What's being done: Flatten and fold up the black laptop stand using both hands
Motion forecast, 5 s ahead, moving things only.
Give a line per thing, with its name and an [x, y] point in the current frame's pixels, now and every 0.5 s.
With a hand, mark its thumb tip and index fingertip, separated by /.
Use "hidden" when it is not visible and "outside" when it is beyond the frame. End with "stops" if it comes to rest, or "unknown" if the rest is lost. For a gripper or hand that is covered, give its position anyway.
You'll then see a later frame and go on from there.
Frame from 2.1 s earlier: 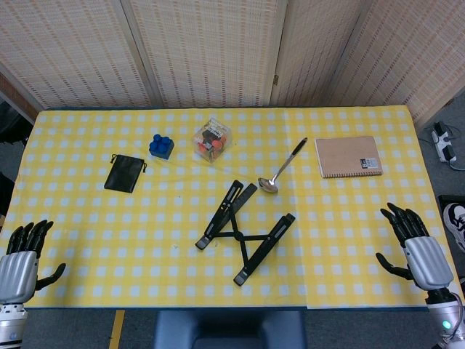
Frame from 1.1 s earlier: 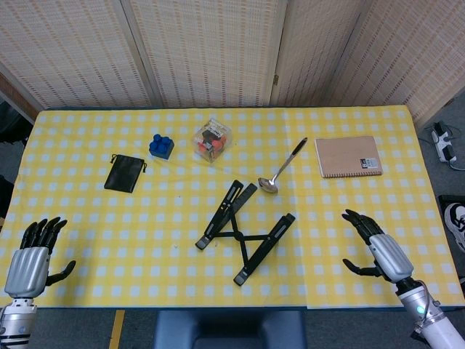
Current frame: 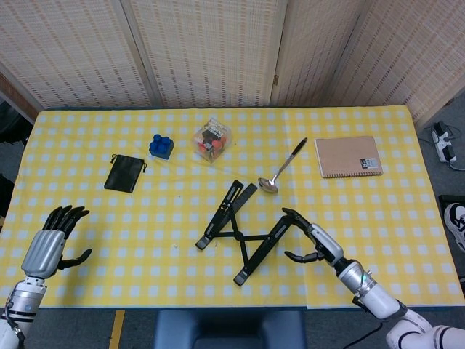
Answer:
black laptop stand: [244, 232] [241, 235] [239, 237] [238, 237] [239, 237] [240, 238] [241, 242] [241, 243] [241, 243] [234, 244] [221, 246]
right robot hand: [286, 252]/[283, 209] [249, 257]/[237, 220] [235, 274]/[217, 233] [248, 279]/[231, 239] [258, 285]/[242, 248] [254, 290]/[238, 259] [250, 291]/[235, 262] [252, 268]/[235, 240] [235, 233]/[211, 222] [215, 240]/[190, 232] [210, 245]/[182, 237]

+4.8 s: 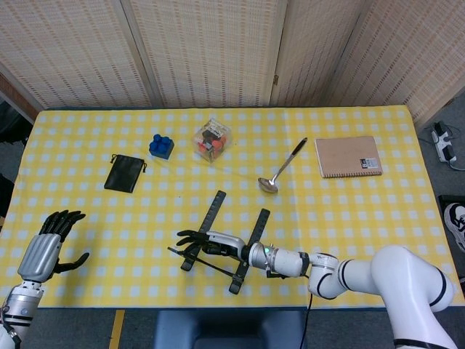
black laptop stand: [222, 246] [219, 246] [219, 246] [219, 246] [219, 246] [219, 246] [219, 246] [217, 248] stops
left robot hand: [88, 254]/[85, 215] [94, 252]/[93, 213] [130, 258]/[137, 230] [162, 266]/[169, 247] [172, 264]/[177, 251] [179, 263]/[182, 254] [180, 262]/[183, 256] [178, 265]/[181, 259] [172, 267]/[183, 256] [166, 265]/[177, 239] [160, 264]/[171, 233]
right robot hand: [203, 249]/[177, 244] [220, 239]/[190, 228] [261, 222]/[236, 207] [279, 223]/[256, 204] [284, 222]/[261, 203] [288, 221]/[265, 203] [288, 221]/[266, 202] [285, 225]/[263, 207] [279, 241]/[259, 219] [256, 273]/[240, 243] [238, 279]/[220, 247]

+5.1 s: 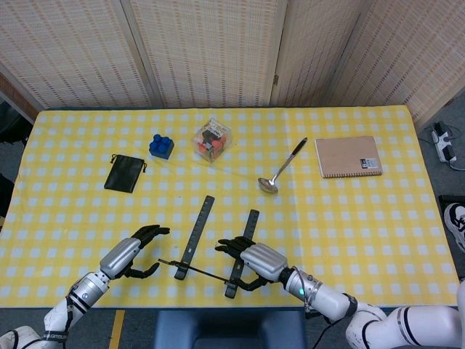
left robot hand: [158, 264]/[169, 232] [157, 265]/[167, 233] [158, 265]/[169, 233] [157, 265]/[169, 233] [153, 262]/[163, 230] [149, 256]/[159, 223] [152, 239]/[165, 204] [162, 232]/[179, 195] [168, 233]/[186, 195] [165, 236]/[182, 196] [161, 236]/[178, 196]
right robot hand: [234, 280]/[216, 248] [237, 286]/[217, 254] [245, 296]/[222, 263] [238, 305]/[214, 273] [235, 286]/[211, 247] [265, 246]/[256, 212] [279, 246]/[266, 211] [280, 249]/[267, 226] [274, 242]/[263, 228] [265, 230]/[256, 217] [253, 226]/[245, 212]

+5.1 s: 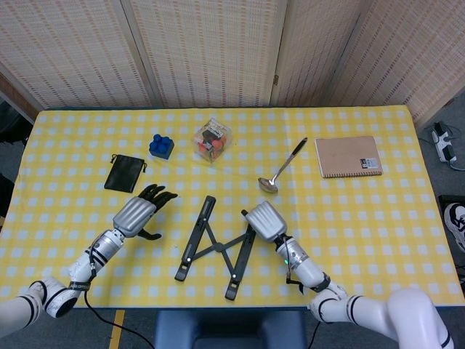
black laptop stand: [219, 248] [200, 249] [200, 249] [200, 249] [201, 249] [202, 249] [202, 250] [201, 251] stops
left robot hand: [161, 236]/[177, 196] [156, 232]/[171, 191] [164, 223]/[184, 186] [169, 223]/[190, 191] [174, 226]/[194, 195] [175, 227]/[195, 195] [178, 228]/[197, 196] [182, 231]/[201, 198] [184, 231]/[202, 196] [168, 224]/[182, 185] [162, 225]/[174, 184]
right robot hand: [251, 225]/[242, 212] [227, 220]/[219, 206] [225, 235]/[214, 221] [228, 242]/[221, 230] [228, 246]/[221, 234] [223, 254]/[215, 243] [217, 257]/[209, 245] [211, 258]/[203, 244] [205, 259]/[194, 245] [204, 264]/[180, 250] [204, 270]/[177, 260]

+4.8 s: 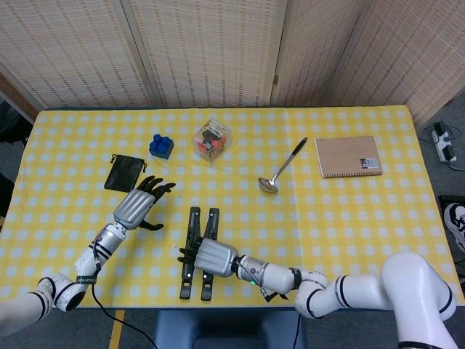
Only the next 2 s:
left robot hand: [163, 225]/[175, 185] [160, 225]/[171, 184] [159, 225]/[170, 184] [152, 220]/[159, 179] [142, 214]/[144, 173]
right robot hand: [204, 269]/[178, 259] [205, 270]/[176, 262] [205, 268]/[181, 260] [206, 263]/[184, 253] [206, 259]/[184, 244]

